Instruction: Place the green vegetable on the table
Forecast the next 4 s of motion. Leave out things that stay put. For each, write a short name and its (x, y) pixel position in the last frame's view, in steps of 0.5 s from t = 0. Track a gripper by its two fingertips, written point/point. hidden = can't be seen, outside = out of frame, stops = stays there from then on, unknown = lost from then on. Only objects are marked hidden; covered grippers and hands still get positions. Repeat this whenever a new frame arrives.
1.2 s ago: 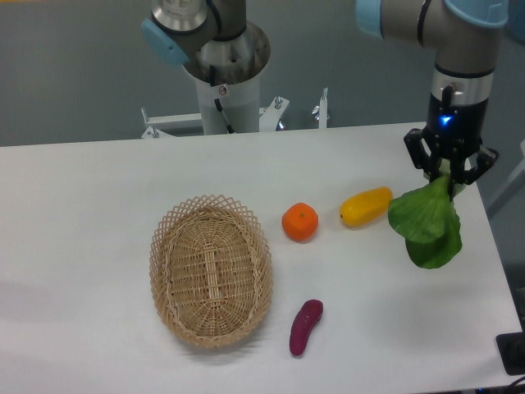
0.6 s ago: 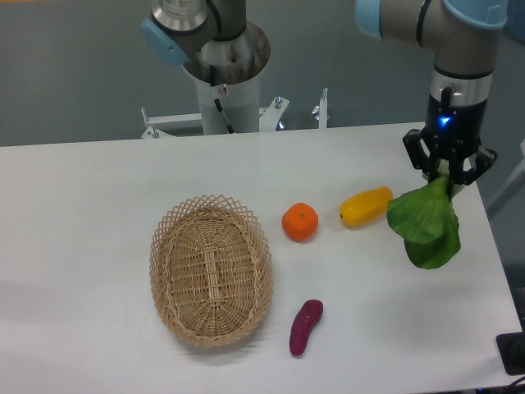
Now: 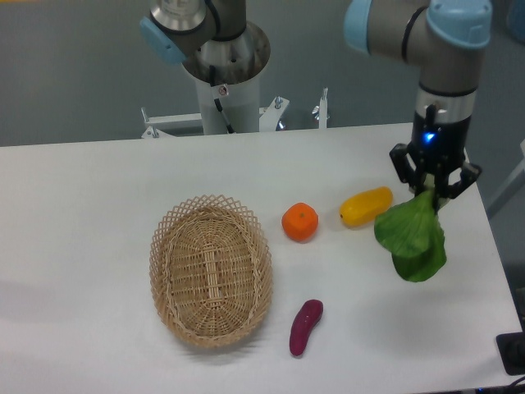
green leafy bok choy: (413, 233) (395, 272) (381, 294) (367, 314) (370, 316) stops
gripper: (437, 209)/(418, 203) (413, 246)/(396, 240) (392, 289)/(378, 282) (389, 291)/(376, 284) (405, 293)/(364, 272) (432, 280)/(385, 262) (477, 237)/(425, 223) (501, 176)/(453, 157) (504, 169)/(455, 149)

